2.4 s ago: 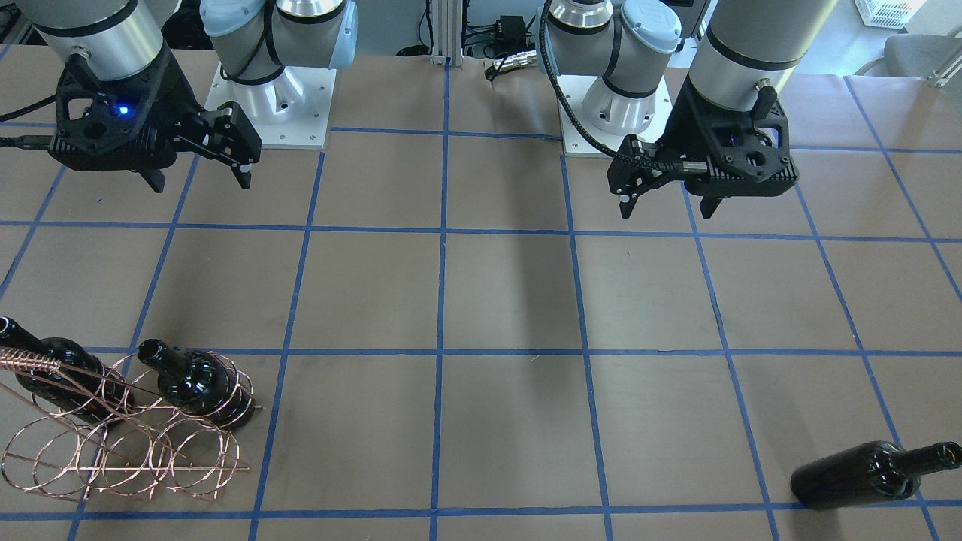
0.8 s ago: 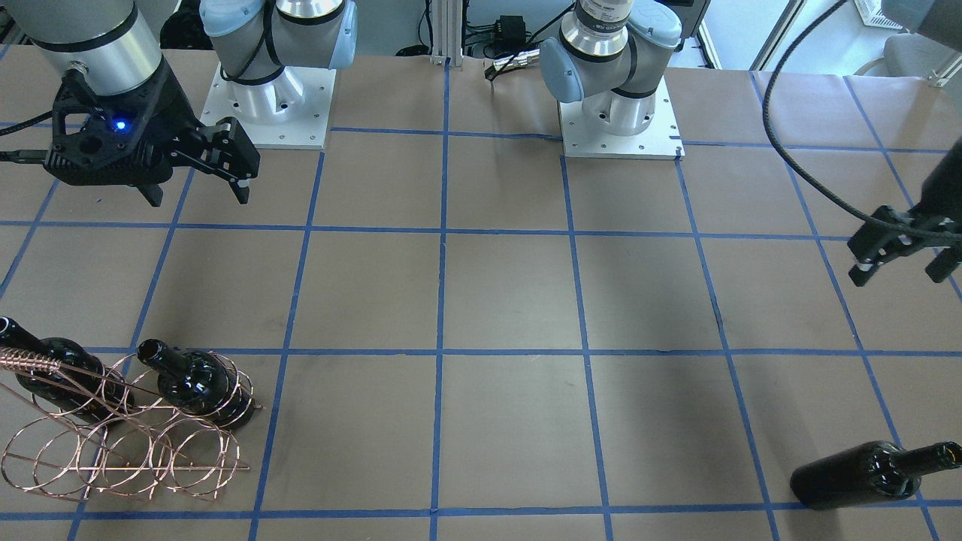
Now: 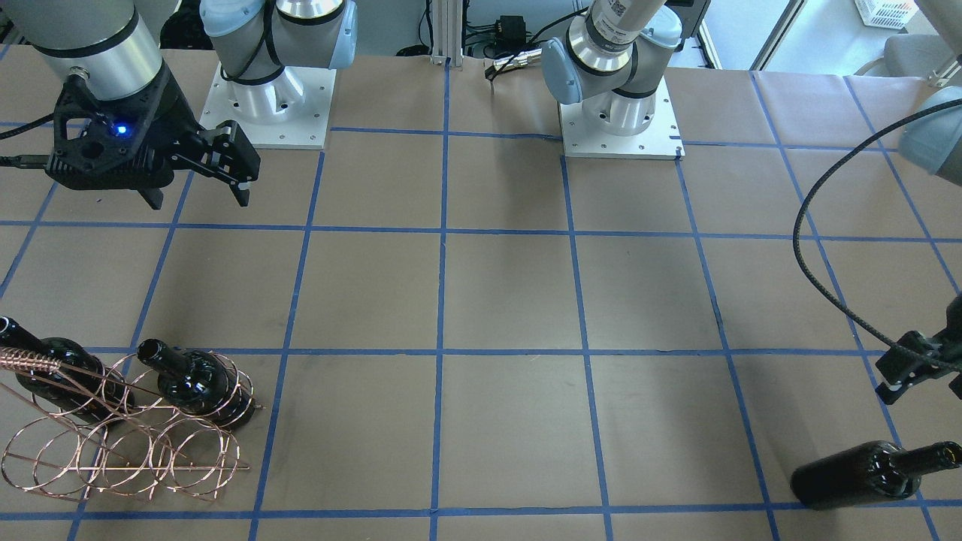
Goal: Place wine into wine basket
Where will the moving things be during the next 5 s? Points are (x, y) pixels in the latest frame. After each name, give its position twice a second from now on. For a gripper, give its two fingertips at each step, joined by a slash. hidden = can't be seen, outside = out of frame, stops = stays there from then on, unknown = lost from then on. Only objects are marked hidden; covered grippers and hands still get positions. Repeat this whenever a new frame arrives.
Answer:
dark wine bottle: (869, 473) (869, 473) (869, 473) (867, 470) (864, 463) (860, 456) (728, 400) (647, 367) (579, 341) (511, 314) (507, 313)
robot's left gripper: (955, 392)/(888, 397) (955, 433)/(890, 436) outside/(909, 461) (953, 469)/(904, 468) (937, 470)/(908, 469) (930, 455)/(903, 454) (806, 397)/(779, 397) (625, 335)/(599, 338) (552, 299)/(529, 305) (537, 292)/(515, 299) (529, 291)/(507, 298)

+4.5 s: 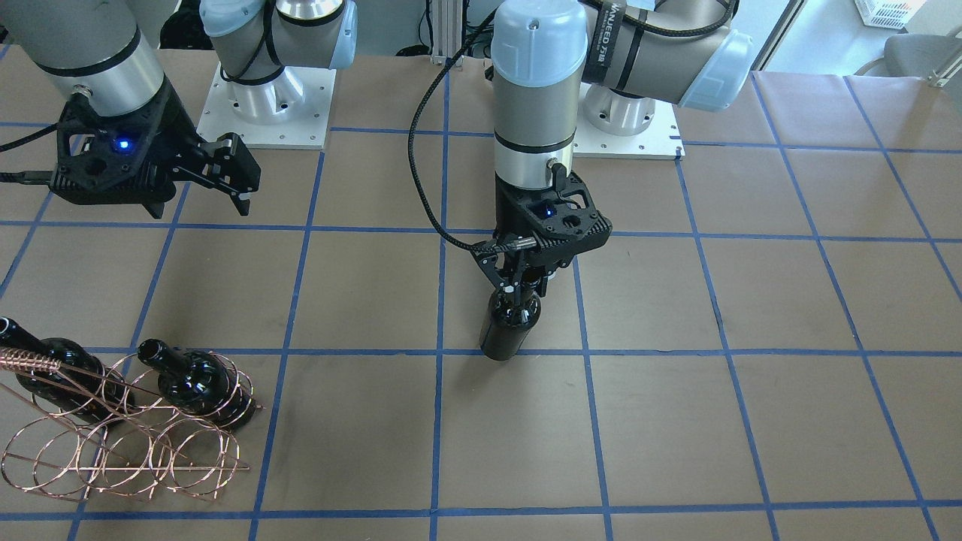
robot's left gripper: (537, 292)/(515, 299) (529, 291)/(507, 298) (527, 291)/(505, 298) (534, 288)/(497, 300) (540, 283)/(497, 296) (612, 254)/(557, 260) (744, 222)/(685, 214) (770, 214)/(712, 201) (770, 209)/(708, 194) (776, 204)/(705, 188) (779, 201)/(703, 184)
robot's right gripper: (245, 210)/(165, 213) (244, 210)/(165, 213) (244, 210)/(164, 213) (244, 209)/(164, 212) (243, 210)/(163, 212) (237, 216)/(155, 217) (262, 220)/(180, 221) (397, 232)/(318, 237) (489, 232)/(416, 235) (538, 239)/(470, 242) (544, 253)/(478, 258)

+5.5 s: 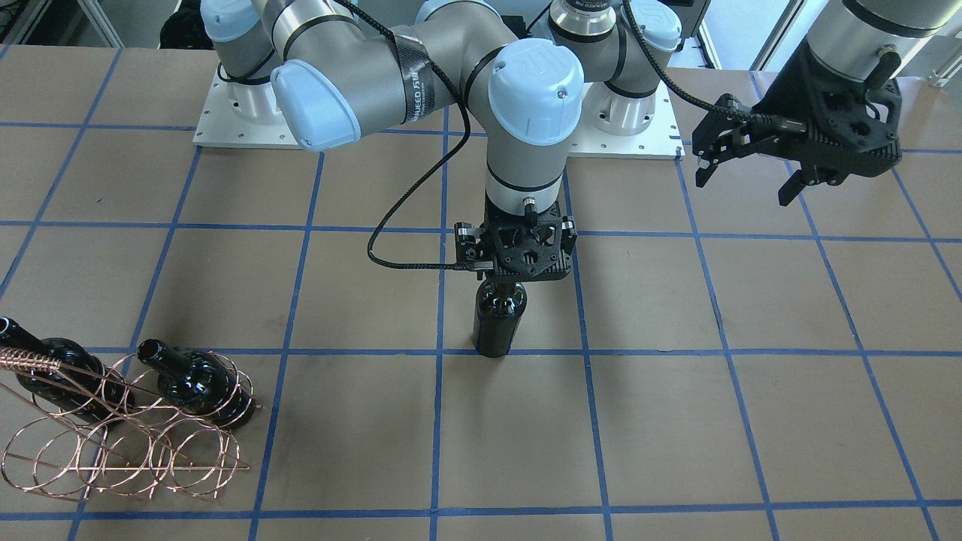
dark wine bottle: (499, 310) (499, 310) (505, 311) (507, 311) (507, 311) (507, 311) (507, 311) (507, 312) (507, 312) (464, 310) (388, 304)
robot's right gripper: (539, 269)/(481, 272) (531, 273)/(489, 275) (517, 274)/(505, 275) (522, 271)/(506, 272) (548, 261)/(490, 265) (552, 267)/(489, 272) (547, 275)/(489, 280) (529, 281)/(503, 283) (523, 281)/(500, 284) (512, 279)/(489, 282) (444, 271)/(419, 276)

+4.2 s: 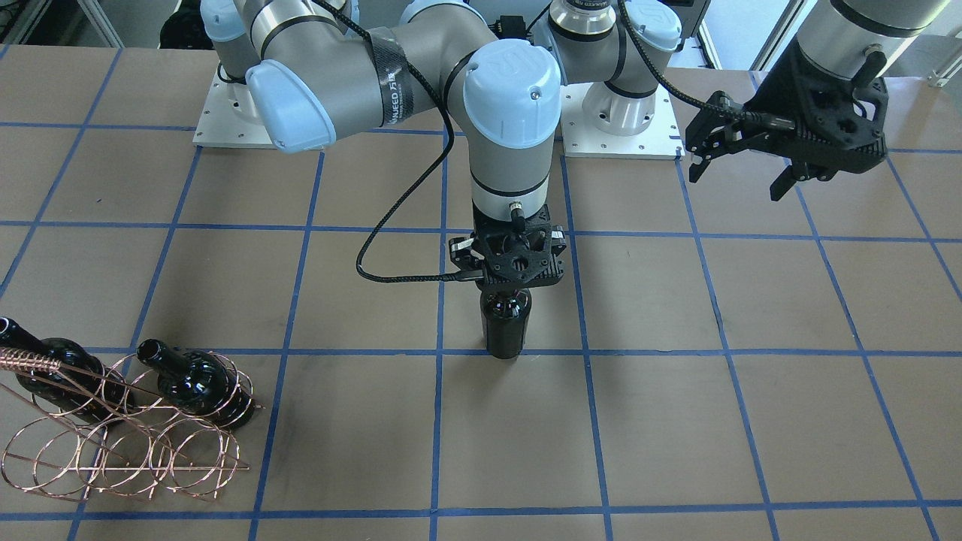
dark wine bottle: (507, 313) (431, 307) (356, 302) (280, 295) (204, 285) (128, 276) (82, 284) (85, 318) (88, 352) (93, 360) (99, 363)
robot's right gripper: (519, 280)/(496, 283) (494, 279)/(471, 283) (397, 268)/(370, 273) (260, 237)/(230, 241) (166, 204)/(133, 207) (86, 201)/(51, 204) (55, 246)/(18, 251) (51, 297)/(14, 302) (58, 318)/(21, 324) (65, 321)/(30, 327) (73, 327)/(38, 334)

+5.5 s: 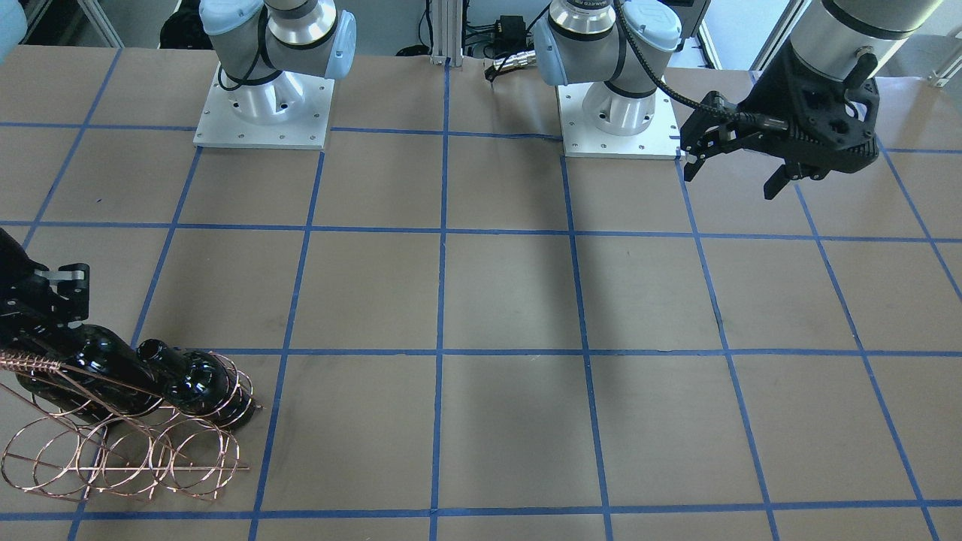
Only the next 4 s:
dark wine bottle: (104, 365) (114, 369) (122, 372) (129, 374) (133, 375) stops
robot's right gripper: (78, 336)/(45, 343) (89, 345)/(57, 353) (96, 351)/(64, 358) (102, 359)/(72, 366) (100, 358)/(69, 365) (107, 348)/(56, 360) (104, 302)/(34, 315) (113, 212)/(19, 207) (191, 171)/(102, 160)

